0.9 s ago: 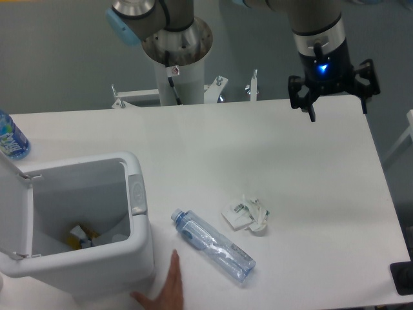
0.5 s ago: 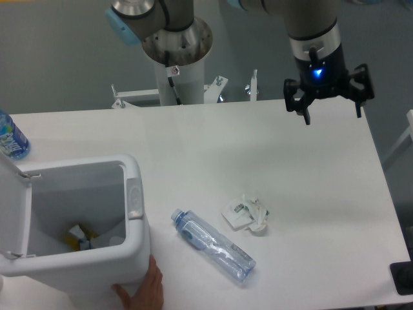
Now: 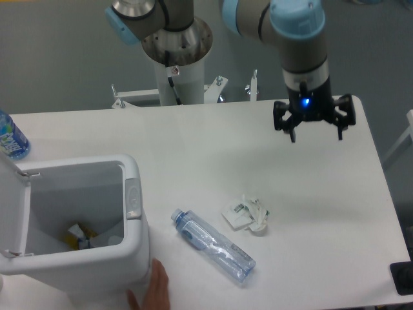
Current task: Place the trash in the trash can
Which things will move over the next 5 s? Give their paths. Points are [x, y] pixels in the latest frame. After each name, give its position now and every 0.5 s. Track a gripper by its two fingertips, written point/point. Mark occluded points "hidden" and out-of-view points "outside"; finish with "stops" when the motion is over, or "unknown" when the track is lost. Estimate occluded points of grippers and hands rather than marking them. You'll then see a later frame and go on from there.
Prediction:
crumpled white wrapper: [247, 215] [247, 215] [247, 215] [248, 215] [250, 216] [261, 215] [277, 216] [179, 206] [113, 212] [101, 229] [101, 228]
gripper: [338, 136]/[294, 138] [306, 167]/[267, 168] [277, 190]/[242, 191] [266, 200]/[232, 202] [255, 203]/[253, 203] [259, 204]/[259, 204] [294, 203]/[294, 203] [214, 185]/[214, 185] [91, 193]/[62, 190] [116, 189]/[59, 185] [256, 195]/[221, 213]

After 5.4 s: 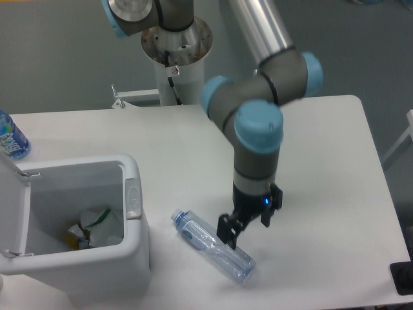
clear plastic bottle: [214, 246] [214, 246] [214, 246] [216, 244] [220, 242] [225, 240] [249, 237] [248, 220] [157, 203] [84, 206] [70, 219]
gripper: [264, 225]/[233, 245] [262, 248]/[233, 268] [253, 255]/[224, 275] [248, 258]/[224, 274] [246, 259]/[226, 272] [250, 258]/[229, 270] [278, 251]/[256, 264] [288, 227]/[257, 238] [199, 202]/[155, 207] [82, 221]/[38, 219] [95, 229]/[32, 224]

